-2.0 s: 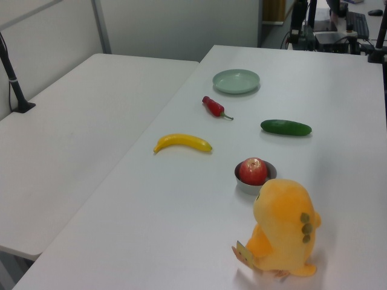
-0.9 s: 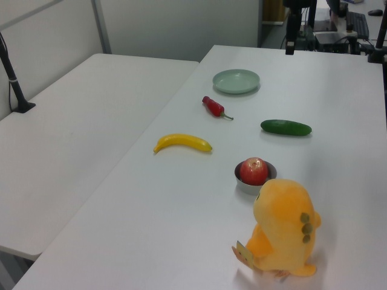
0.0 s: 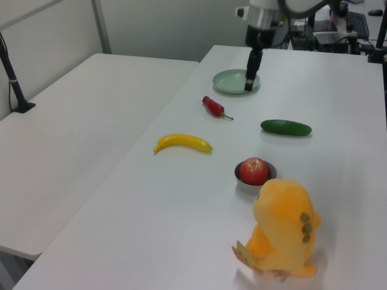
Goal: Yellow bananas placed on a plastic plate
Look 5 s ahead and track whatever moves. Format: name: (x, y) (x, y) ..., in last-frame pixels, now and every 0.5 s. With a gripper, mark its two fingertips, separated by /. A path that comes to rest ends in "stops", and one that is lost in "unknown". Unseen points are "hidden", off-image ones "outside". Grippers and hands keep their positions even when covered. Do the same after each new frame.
yellow banana: (183, 141) (183, 141) (183, 141) (183, 141) (183, 141) (183, 141) (183, 141) (183, 141) (179, 122) (182, 93) (190, 70)
gripper: (250, 80)/(247, 91) (225, 102)/(219, 114) (206, 109)/(195, 120) (196, 115)/(183, 126) (195, 127)/(182, 140) (195, 130)/(183, 144) (193, 134)/(184, 144) (190, 138)/(186, 142) (187, 121)/(183, 124) (190, 89)/(185, 92) (199, 69)/(195, 71)

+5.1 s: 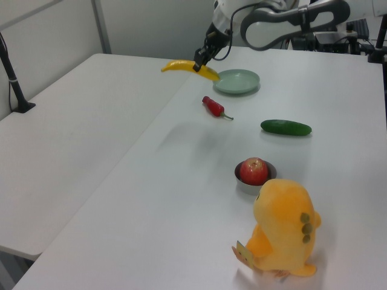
yellow banana: (191, 68) (205, 55) (223, 51) (231, 57) (234, 67) (232, 71) (235, 77) stops
gripper: (200, 67)/(196, 69) (212, 52)/(208, 55) (234, 48)/(230, 51) (241, 57)/(236, 60) (242, 67)/(238, 69) (240, 71)/(236, 74) (244, 69)/(234, 75) (246, 66)/(232, 75) (251, 41)/(237, 49) outside/(274, 0) outside

